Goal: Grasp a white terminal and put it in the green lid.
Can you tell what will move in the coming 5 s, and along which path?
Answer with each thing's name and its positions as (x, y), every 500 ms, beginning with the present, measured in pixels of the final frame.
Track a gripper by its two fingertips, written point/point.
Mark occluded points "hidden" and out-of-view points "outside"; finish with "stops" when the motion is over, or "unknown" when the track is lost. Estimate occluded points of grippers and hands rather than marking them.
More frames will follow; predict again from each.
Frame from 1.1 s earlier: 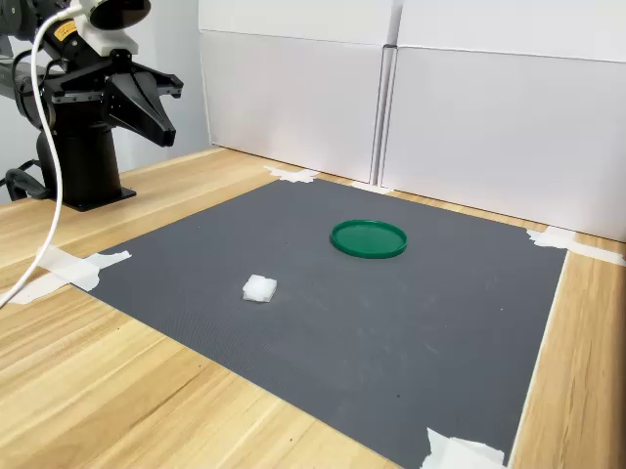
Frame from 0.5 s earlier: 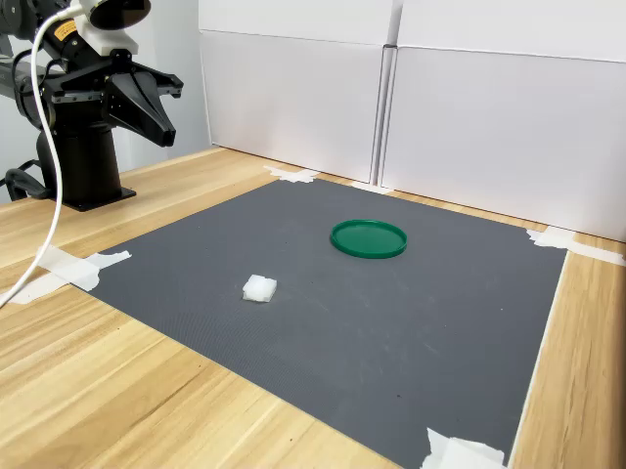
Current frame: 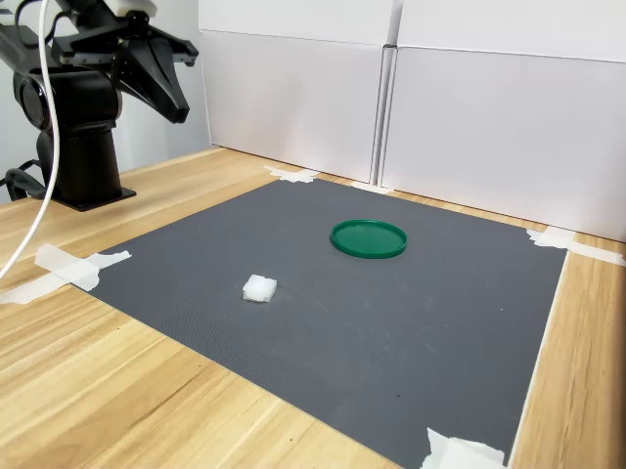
gripper: (183, 119)/(183, 119) (234, 114)/(234, 114) (246, 136)/(246, 136) (246, 156)/(246, 156) (256, 196)/(256, 196) (275, 194)/(279, 200) (265, 203)/(262, 231) (252, 230)/(242, 267) (254, 253)/(246, 295) (257, 267)/(251, 306) (264, 278)/(260, 300)

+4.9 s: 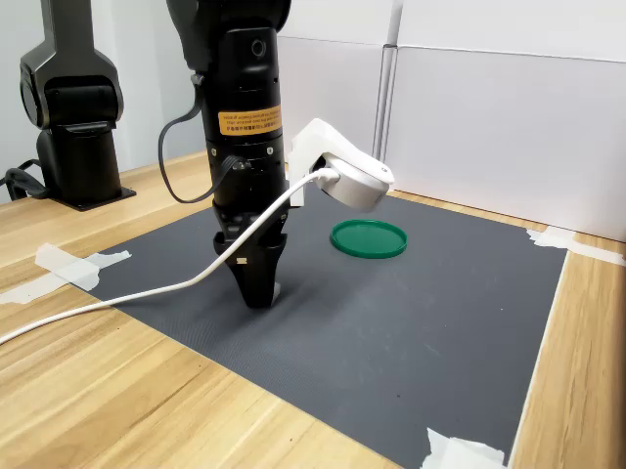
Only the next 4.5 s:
white terminal block: (264, 292) (259, 279) (289, 213) hidden (378, 149) (373, 198) (371, 216) (372, 227) stops
gripper: (263, 278)/(259, 301) (259, 265)/(255, 286) (286, 207)/(288, 221) (328, 162)/(338, 171) (370, 156)/(384, 164) (362, 202)/(376, 214) (352, 202)/(374, 220) (378, 160)/(400, 166) (388, 20)/(388, 20) (205, 49)/(205, 49)

